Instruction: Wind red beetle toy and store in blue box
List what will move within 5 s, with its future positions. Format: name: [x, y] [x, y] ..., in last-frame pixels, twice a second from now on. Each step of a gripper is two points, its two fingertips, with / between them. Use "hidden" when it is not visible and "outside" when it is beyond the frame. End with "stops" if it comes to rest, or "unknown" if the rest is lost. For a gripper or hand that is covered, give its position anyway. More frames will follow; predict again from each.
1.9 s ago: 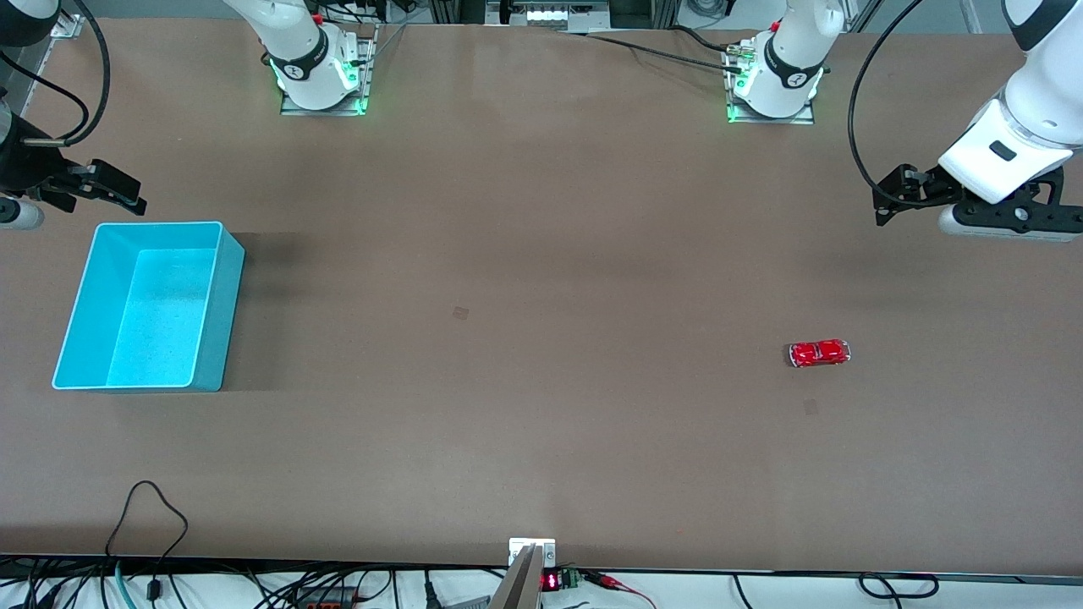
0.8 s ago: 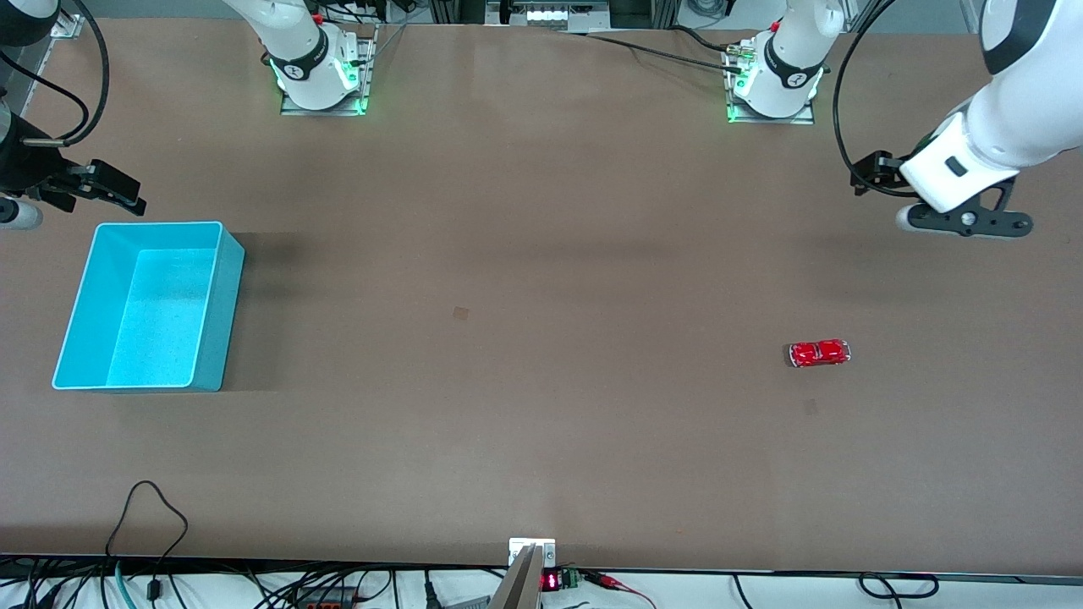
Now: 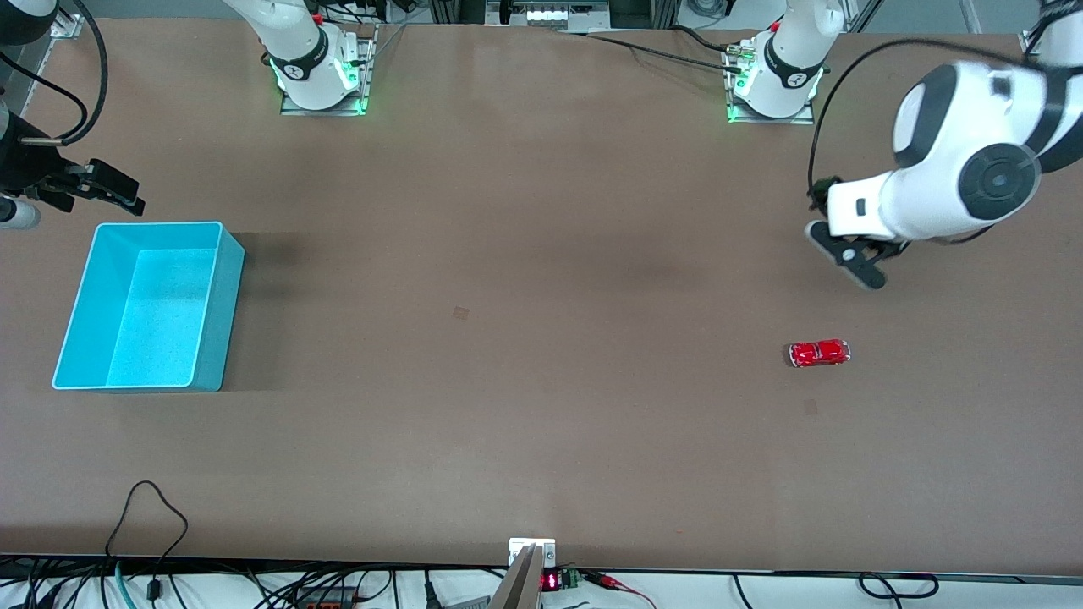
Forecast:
red beetle toy car: [819, 354] [819, 354] [819, 354] [819, 355] [819, 358] [845, 358] [877, 358] [873, 359] [757, 355] [596, 349] [435, 344]
robot's left gripper: [817, 205]/[858, 241] [819, 308]/[840, 353] [823, 332]/[836, 376] [824, 343]/[831, 369] [823, 347]/[827, 366] [849, 347]/[853, 365] [892, 347]/[895, 366] [891, 347]/[897, 382] [938, 318]/[955, 368] [970, 271]/[1016, 315] [994, 262]/[1057, 300]

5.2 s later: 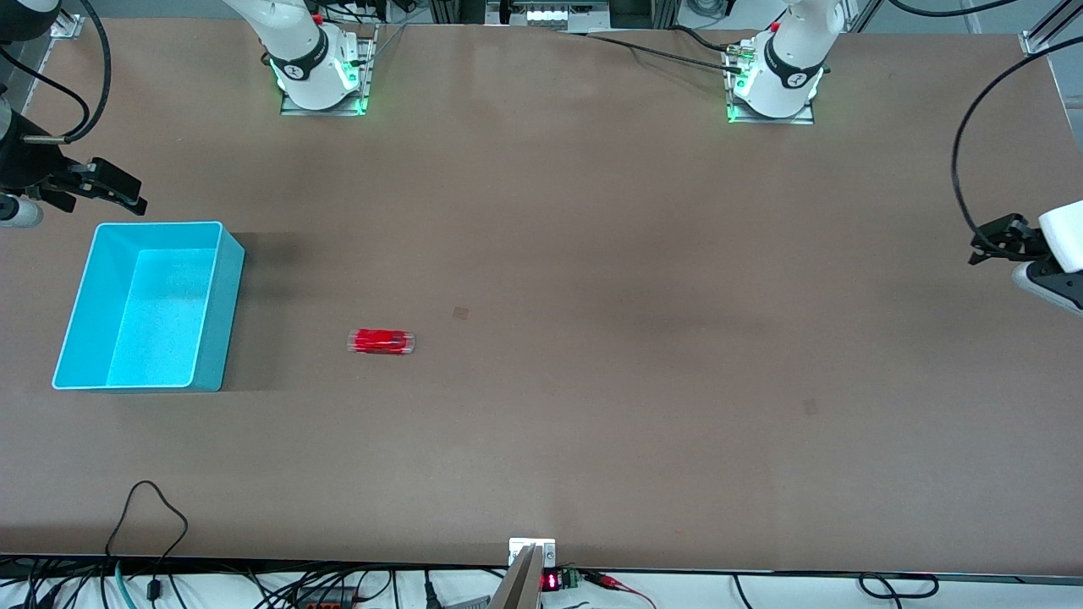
red beetle toy car: [382, 342] [323, 339] [264, 337] [264, 337] [264, 337] [264, 337] [264, 337] [264, 337] [264, 337] [263, 338] [247, 346]
robot's left gripper: [976, 259]/[1042, 289] [958, 268]/[1029, 281] [964, 261]/[1035, 270] [925, 225]/[995, 228] [913, 211]/[982, 216] stops
robot's right gripper: [78, 207]/[141, 209] [80, 209]/[143, 211] [87, 213]/[149, 215] [150, 250]/[208, 247] [199, 307]/[252, 287] [235, 349]/[271, 311] [256, 352]/[275, 308] [260, 351]/[272, 308] [266, 356]/[275, 314] [271, 349]/[276, 328] [247, 365]/[261, 344]

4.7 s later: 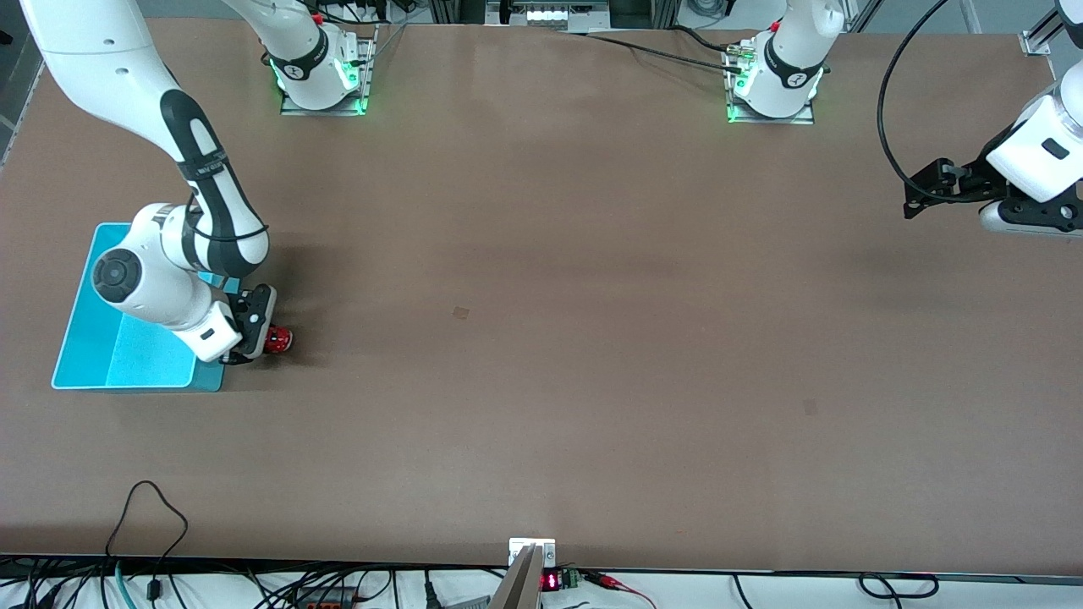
red beetle toy car: [262, 340] [233, 351] [195, 344] [163, 319] [163, 310] stops
robot's right gripper: [267, 355]/[273, 334] [228, 369]/[248, 351] [192, 352]/[216, 345] [153, 325]/[175, 323] [162, 313]/[182, 312] [169, 317]/[190, 317] [154, 317]/[194, 317] [131, 321]/[174, 318] [115, 311]/[166, 312] [78, 280]/[137, 282] [64, 228]/[124, 233]

